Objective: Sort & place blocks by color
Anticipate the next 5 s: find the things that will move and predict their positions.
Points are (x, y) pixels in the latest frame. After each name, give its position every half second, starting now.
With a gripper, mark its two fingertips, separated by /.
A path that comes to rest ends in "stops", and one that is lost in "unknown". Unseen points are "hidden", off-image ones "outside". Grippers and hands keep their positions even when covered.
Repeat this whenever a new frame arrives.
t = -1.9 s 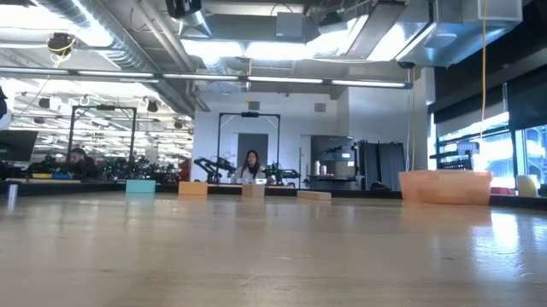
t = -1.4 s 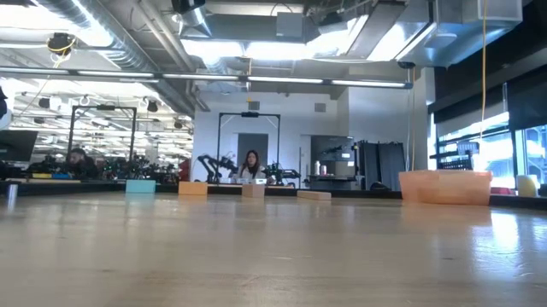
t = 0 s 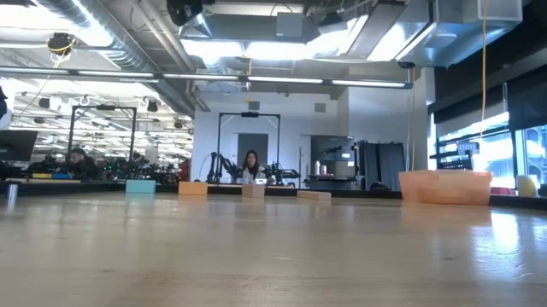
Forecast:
robot's left gripper: outside (196, 43)/(193, 32) (194, 42)/(191, 33) (194, 42)/(191, 33) (197, 40)/(194, 30) (196, 40)/(195, 30) (172, 55)/(168, 45) (156, 69)/(160, 61) (158, 73)/(162, 67) (169, 79)/(175, 75) (153, 131)/(166, 133)
robot's right gripper: outside outside outside outside outside outside outside outside (388, 10)/(401, 26) (315, 30)/(323, 42) (314, 69)/(322, 77)

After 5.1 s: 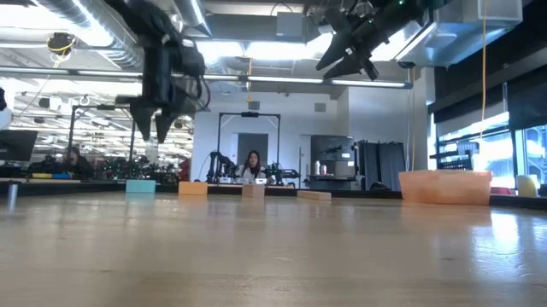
teal block: (140, 186) (140, 186) (140, 186) (140, 186) (140, 186) (141, 186) (144, 186) (152, 187) (167, 188) (181, 190) (187, 190)
robot's left gripper: (150, 141)/(162, 144) (174, 150)/(186, 150) (166, 150)/(167, 151) (152, 165)/(152, 165) (150, 177)/(150, 177) (150, 178)/(150, 178) (150, 180)/(150, 180) (165, 180)/(165, 180) (189, 179)/(189, 179) (206, 174)/(206, 174) (189, 169)/(189, 169)
robot's right gripper: (316, 70)/(323, 78) (317, 72)/(324, 79) (318, 72)/(324, 79) (319, 74)/(326, 80) (323, 77)/(330, 83) stops

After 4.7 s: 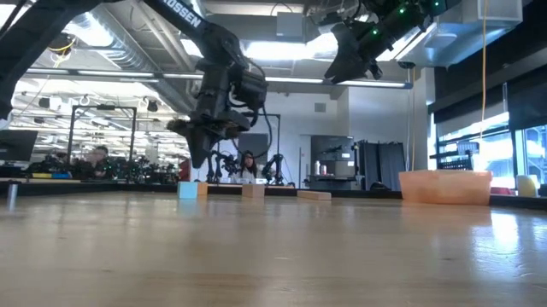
robot's left gripper: (198, 167)/(198, 167) (189, 169)/(189, 169) (189, 168)/(189, 168) (194, 169)/(199, 170) (185, 170)/(208, 174) (173, 188)/(204, 193) (175, 193)/(207, 198) stops
robot's right gripper: (325, 79)/(331, 83) (325, 79)/(331, 83) (325, 79)/(331, 83) (325, 79)/(331, 83) (325, 79)/(331, 83) (325, 79)/(331, 83) (325, 79)/(331, 83) (321, 75)/(327, 81) (321, 42)/(318, 53) (329, 40)/(324, 52) (348, 78)/(343, 86)

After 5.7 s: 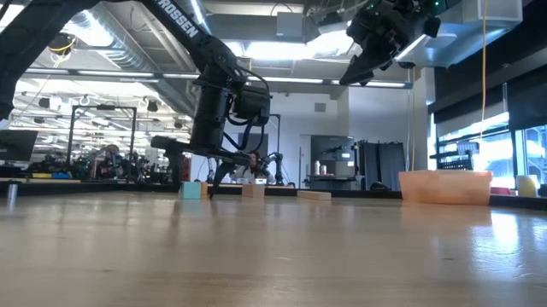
teal block: (190, 190) (196, 190) (203, 190) (233, 156) (280, 99) (319, 39) (335, 11) stops
robot's left gripper: (180, 192)/(211, 198) (178, 196)/(208, 202) (184, 198)/(196, 201) (212, 176)/(221, 176) (279, 111)/(282, 104) (320, 47)/(323, 33) (337, 15)/outside stops
robot's right gripper: (346, 77)/(340, 84) (344, 76)/(339, 83) (345, 77)/(339, 83) (365, 49)/(358, 58) (408, 20)/(401, 32) (407, 17)/(398, 27) (383, 3)/(369, 3) (354, 13)/(345, 14) (359, 9)/(350, 10) (360, 10)/(350, 11) outside

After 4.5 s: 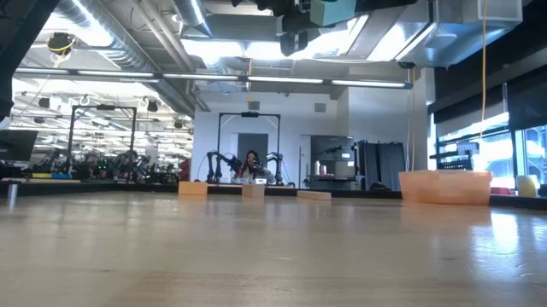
teal block: (332, 10) (332, 10) (334, 6) (334, 3) (343, 4) (353, 5) hidden hidden hidden hidden hidden
robot's left gripper: (334, 17)/outside (334, 17)/outside (336, 8)/outside (336, 7)/outside (334, 14)/outside (315, 50)/(316, 27) (312, 56)/(312, 36) (300, 69)/(300, 52) (299, 71)/(299, 55) (299, 72)/(299, 56) (288, 81)/(288, 67)
robot's right gripper: (360, 10)/(350, 11) outside (353, 5)/(332, 4) outside (337, 3)/(325, 2) outside/(370, 1) outside outside outside outside outside

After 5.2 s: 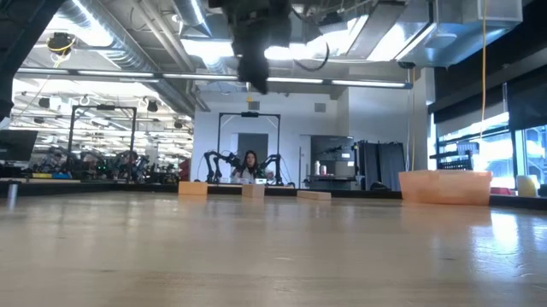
robot's left gripper: (266, 91)/(267, 77) (199, 68)/(191, 45) (144, 33)/(134, 1) outside outside outside outside outside outside outside outside
robot's right gripper: outside outside outside/(545, 27) (524, 0)/(508, 28) outside/(503, 12) outside/(503, 6) stops

